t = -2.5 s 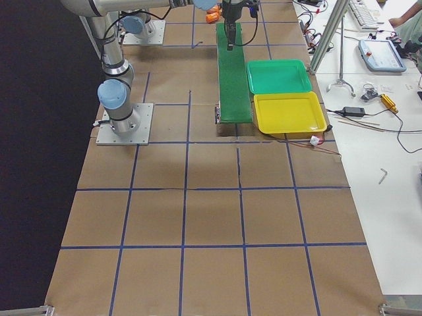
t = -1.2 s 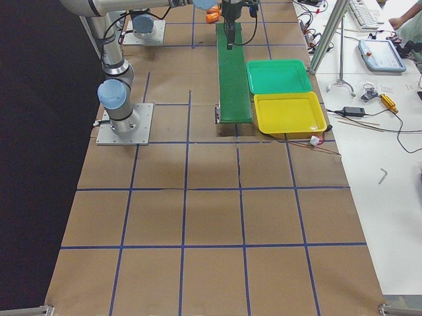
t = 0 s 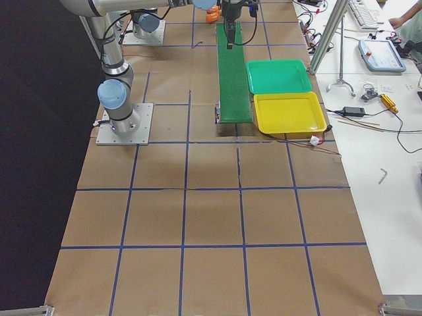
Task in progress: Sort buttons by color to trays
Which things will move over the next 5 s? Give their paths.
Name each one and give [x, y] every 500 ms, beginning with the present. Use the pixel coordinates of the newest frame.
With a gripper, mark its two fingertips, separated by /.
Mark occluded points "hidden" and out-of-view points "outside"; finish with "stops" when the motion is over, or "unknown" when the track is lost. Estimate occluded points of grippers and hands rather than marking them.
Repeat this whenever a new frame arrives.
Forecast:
orange cylinder: [212, 18] [211, 17] [210, 16] hidden hidden hidden hidden hidden hidden hidden [230, 38]
robot's left gripper: [216, 8]/[222, 15] [209, 14]/[215, 21] [208, 17]/[214, 23] [211, 18]/[214, 21] [219, 9]/[221, 13] [227, 10]/[226, 14] [232, 15]/[227, 17] [232, 22]/[224, 21] [231, 27]/[224, 26] [236, 29]/[225, 27] [242, 15]/[228, 16]
robot's right gripper: [229, 36]/[229, 49] [229, 36]/[230, 49] [229, 36]/[230, 49] [229, 36]/[230, 49] [229, 36]/[230, 49] [229, 36]/[230, 49] [228, 35]/[230, 48] [222, 37]/[232, 49] [214, 47]/[231, 54] [222, 49]/[241, 50] [221, 49]/[240, 50]

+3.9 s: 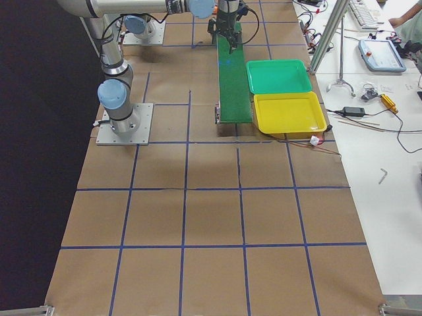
orange cylinder: hidden hidden hidden [230, 39] [231, 44] [231, 48] [232, 55] [233, 60] [233, 66] [234, 72] [234, 78]
robot's left gripper: [231, 26]/[223, 25] [233, 29]/[225, 27] [241, 21]/[228, 20] [237, 1]/[225, 4] outside/[217, 3] [214, 4]/[209, 10] [211, 11]/[208, 15] [215, 7]/[212, 10] [229, 11]/[222, 12] [233, 26]/[226, 26] [235, 28]/[225, 29]
robot's right gripper: [215, 44]/[230, 53] [221, 49]/[239, 51] [222, 49]/[241, 50] [217, 48]/[236, 49] [215, 48]/[234, 48] [214, 47]/[233, 47] [213, 48]/[232, 48] [212, 49]/[231, 50] stops

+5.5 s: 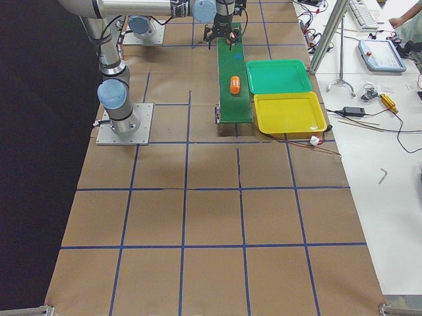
orange cylinder: [235, 85] [235, 92] [236, 100] [237, 107] [237, 116] [237, 132] [236, 147] stops
orange cylinder: [231, 38] [231, 43] [232, 48] [232, 54] [232, 59] [232, 65] [233, 71] [233, 76] [234, 82] [234, 88] [235, 95]
robot's left gripper: [237, 13]/[226, 16] outside/[221, 2] outside/[223, 1] [221, 3]/[222, 9] [218, 7]/[219, 11] [220, 3]/[219, 6] [228, 4]/[225, 6] [232, 17]/[226, 18] [232, 28]/[226, 28] [236, 28]/[225, 29] [241, 9]/[229, 13]

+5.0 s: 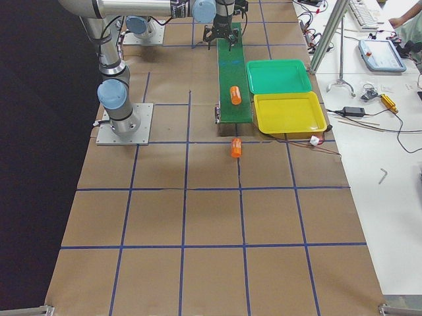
orange cylinder: [235, 95] [236, 106] [236, 115] [239, 125] [246, 135] [249, 140] stops
green push button: [231, 37] [232, 43] [232, 48] [233, 53] [233, 60] [234, 66] [235, 71] [239, 73] [246, 76] [255, 78] [262, 79]
robot's left gripper: [241, 8]/[229, 11] [237, 0]/[227, 5] [229, 2]/[221, 7] outside/[228, 5] outside/[234, 4] [232, 3]/[233, 9] [231, 5]/[232, 11] [232, 7]/[232, 9] [235, 1]/[234, 4] [237, 11]/[233, 12] [233, 23]/[229, 23]
robot's right gripper: [209, 49]/[228, 51] [212, 49]/[230, 49] [221, 48]/[239, 46] [224, 49]/[240, 48] [220, 57]/[235, 56] [225, 63]/[240, 61] [227, 72]/[240, 71] [234, 78]/[242, 77] [246, 71]/[253, 70] [261, 72]/[268, 71] [259, 71]/[272, 70]

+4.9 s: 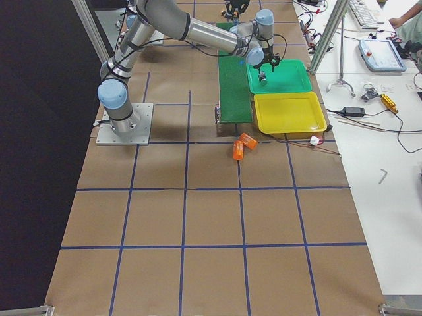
yellow push button: [235, 16] hidden hidden hidden hidden [231, 49] [231, 54] [232, 60] [236, 65] [242, 69] [253, 78]
robot's left gripper: [235, 20]/[231, 21] [229, 29]/[224, 29] [236, 27]/[227, 27] [239, 10]/[227, 13] outside/[229, 4] [233, 1]/[232, 8] [234, 8]/[235, 15] [235, 10]/[236, 14] [241, 3]/[239, 6] [243, 9]/[239, 11] [235, 26]/[229, 26]
robot's right gripper: [260, 73]/[270, 72] [253, 64]/[270, 63] [237, 55]/[255, 54] [230, 55]/[247, 55] [225, 56]/[242, 57] [223, 55]/[240, 56] [222, 51]/[237, 53] [222, 57]/[238, 58] [227, 68]/[239, 69] [237, 74]/[242, 74] [253, 81]/[260, 80]

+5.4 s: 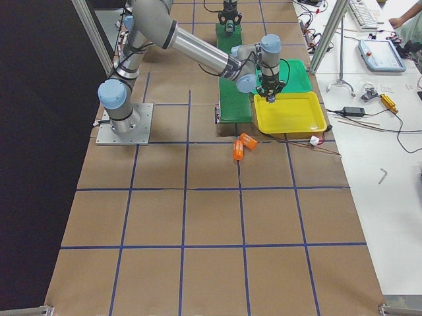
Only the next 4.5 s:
yellow push button: [271, 97] [273, 106] [274, 109] stops
green push button: [229, 28] hidden hidden hidden hidden [232, 56] [232, 60] [233, 65] [232, 72] [248, 67]
robot's left gripper: [232, 31]/[225, 31] [236, 19]/[222, 21] [231, 8]/[222, 12] [227, 11]/[221, 15] [226, 14]/[221, 18] [227, 11]/[224, 13] [229, 17]/[225, 18] [228, 27]/[221, 27] [234, 19]/[220, 20] outside/[217, 0]
robot's right gripper: [267, 99]/[273, 97] [268, 109]/[278, 106] [260, 94]/[278, 91] [242, 70]/[260, 70] [225, 62]/[242, 63] [222, 58]/[239, 59] [222, 61]/[238, 62] [222, 66]/[236, 67] [228, 77]/[236, 77] [241, 71]/[249, 71]

